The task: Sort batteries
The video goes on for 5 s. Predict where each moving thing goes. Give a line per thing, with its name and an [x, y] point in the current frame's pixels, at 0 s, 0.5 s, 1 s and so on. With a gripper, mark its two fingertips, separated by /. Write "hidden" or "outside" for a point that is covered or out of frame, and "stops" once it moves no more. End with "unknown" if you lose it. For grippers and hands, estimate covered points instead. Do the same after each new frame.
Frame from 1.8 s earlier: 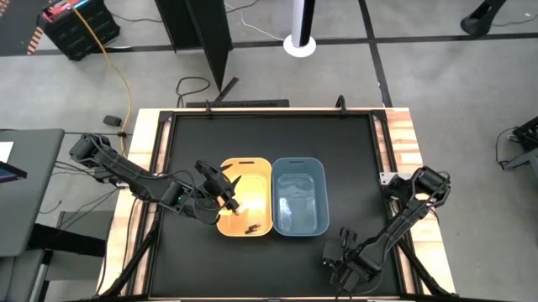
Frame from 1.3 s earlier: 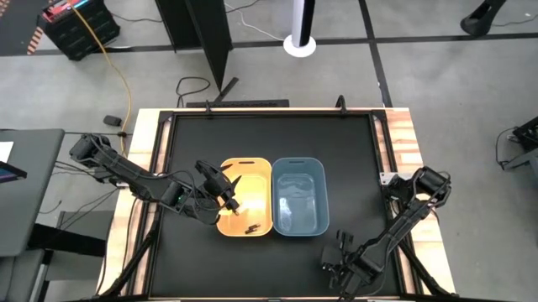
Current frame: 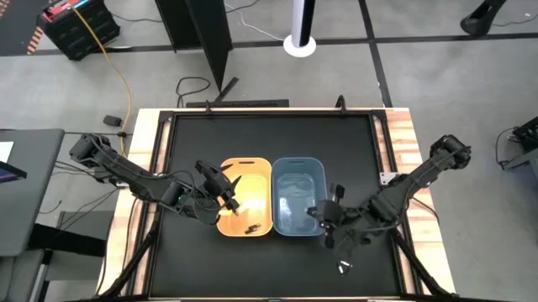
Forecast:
right gripper: [308, 210]/[308, 214] [319, 229]/[321, 237] [330, 249]/[334, 259] [338, 264]/[343, 277] [335, 265]/[341, 277] [333, 265]/[339, 276] [332, 264]/[338, 275] [331, 263]/[337, 273] [330, 263]/[336, 273] stops

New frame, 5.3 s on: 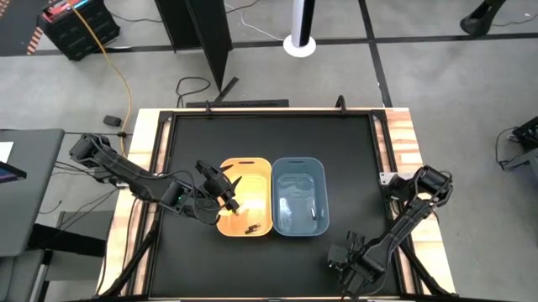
silver battery: hidden hidden [332, 265] [300, 285] [278, 294] stops
right gripper: [330, 265]/[332, 269] [331, 266]/[334, 270] [330, 263]/[332, 268] [325, 261]/[328, 266] [320, 259]/[323, 265] [322, 264]/[326, 273] [335, 263]/[340, 275] [336, 265]/[341, 277] [335, 266]/[340, 276] stops

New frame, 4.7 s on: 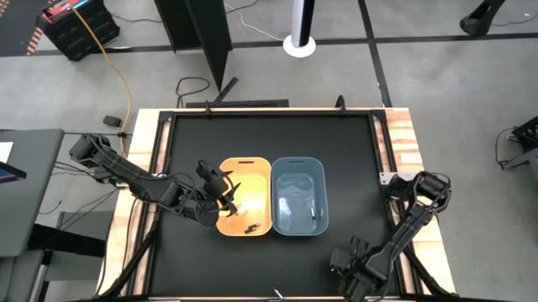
silver battery: hidden hidden hidden hidden hidden hidden [303, 206] [299, 198] [294, 185] [290, 176] [290, 176]
left gripper: [234, 171]/[241, 183] [234, 171]/[241, 183] [234, 171]/[241, 183] [234, 171]/[241, 183] [234, 171]/[241, 183] [236, 175]/[242, 187] [238, 179]/[243, 192] [234, 209]/[235, 223] [235, 251]/[229, 265] [250, 281]/[244, 295] [261, 283]/[256, 297]
right gripper: [333, 266]/[338, 275] [332, 266]/[336, 273] [331, 266]/[335, 270] [331, 263]/[333, 267] [332, 258]/[335, 263] [318, 237]/[321, 245] [304, 216]/[308, 228] [305, 233]/[308, 247] [307, 267]/[310, 282] [293, 287]/[296, 299] [286, 288]/[290, 300]

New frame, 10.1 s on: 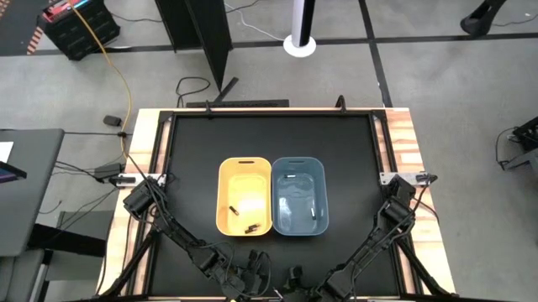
silver battery: [278, 294] [277, 294] [277, 294] hidden hidden [183, 254] hidden hidden hidden hidden hidden
left gripper: [270, 285]/[265, 298] [270, 287]/[267, 296] [271, 289]/[269, 294] [272, 288]/[270, 292] [249, 283]/[247, 287] [200, 271]/[198, 275] [177, 259]/[175, 263] [173, 253]/[171, 258] [172, 247]/[170, 256] [170, 245]/[167, 258] [168, 245]/[166, 258]
right gripper: [279, 291]/[282, 299] [279, 292]/[282, 298] [279, 292]/[282, 298] [278, 286]/[281, 295] [276, 282]/[280, 293] [275, 282]/[278, 293] [273, 281]/[276, 292] stops

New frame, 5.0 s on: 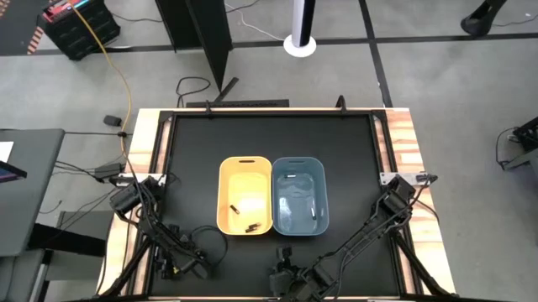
silver battery: hidden hidden hidden hidden hidden hidden hidden hidden hidden [210, 245] [248, 221]
left gripper: [168, 245]/[166, 258] [168, 245]/[166, 258] [168, 247]/[166, 256] [168, 248]/[166, 255] [168, 249]/[167, 254] [169, 249]/[167, 253] [169, 248]/[168, 253] [173, 247]/[172, 252] [184, 245]/[183, 249] [211, 243]/[210, 247] [249, 217]/[249, 226]
right gripper: [271, 279]/[274, 289] [271, 279]/[274, 289] [271, 279]/[274, 289] [271, 279]/[274, 289] [271, 279]/[274, 289] [271, 279]/[274, 289] [271, 279]/[274, 289] [271, 279]/[274, 289] [271, 279]/[274, 289] [275, 280]/[278, 291] [296, 280]/[299, 291]

